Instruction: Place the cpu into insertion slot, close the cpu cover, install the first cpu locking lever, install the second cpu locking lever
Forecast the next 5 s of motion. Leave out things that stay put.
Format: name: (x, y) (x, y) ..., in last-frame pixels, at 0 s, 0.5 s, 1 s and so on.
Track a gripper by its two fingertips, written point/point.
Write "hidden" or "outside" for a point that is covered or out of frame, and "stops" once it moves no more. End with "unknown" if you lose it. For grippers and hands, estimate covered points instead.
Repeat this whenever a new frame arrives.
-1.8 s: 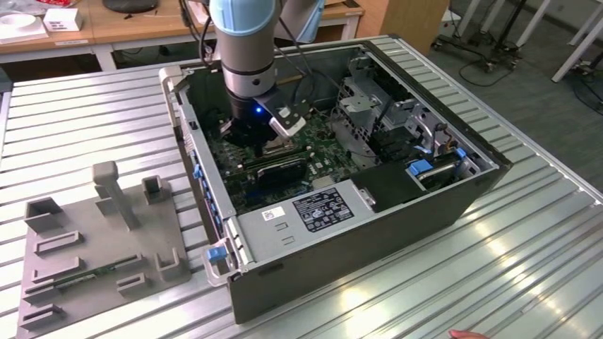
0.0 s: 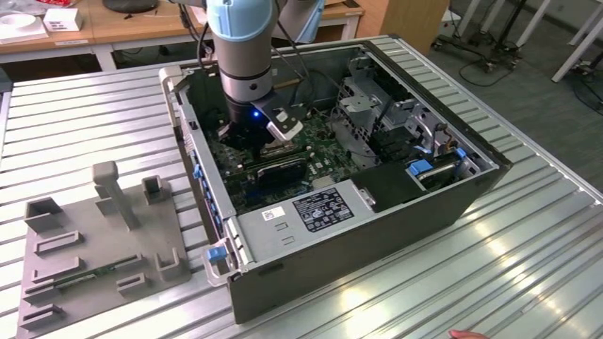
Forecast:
metal cpu locking lever: (256, 155) (256, 155) (256, 155) (256, 155) (256, 155) (257, 154) (257, 151) (259, 150) (262, 149) (265, 148) (268, 147)
gripper: (258, 159)/(258, 159) (258, 159)/(258, 159) (258, 159)/(258, 159) (258, 159)/(258, 159) (257, 158)/(257, 158) (257, 156)/(257, 156) (257, 153)/(257, 153) (257, 149)/(257, 149) (258, 149)/(258, 149) (265, 147)/(265, 147) (271, 145)/(271, 145)

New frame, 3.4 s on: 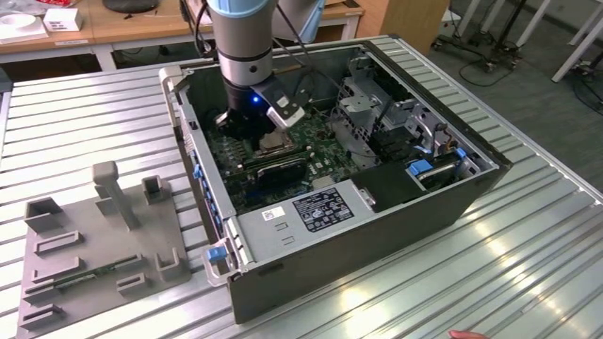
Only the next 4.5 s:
metal cpu locking lever: (258, 150) (261, 149) (264, 148) (267, 147) (270, 147) (273, 148) stops
gripper: (257, 150)/(257, 150) (258, 149)/(258, 149) (263, 147)/(263, 147) (270, 145)/(270, 146) (274, 144)/(274, 144) (276, 144)/(276, 144) (278, 142)/(278, 142) (276, 137)/(276, 137) stops

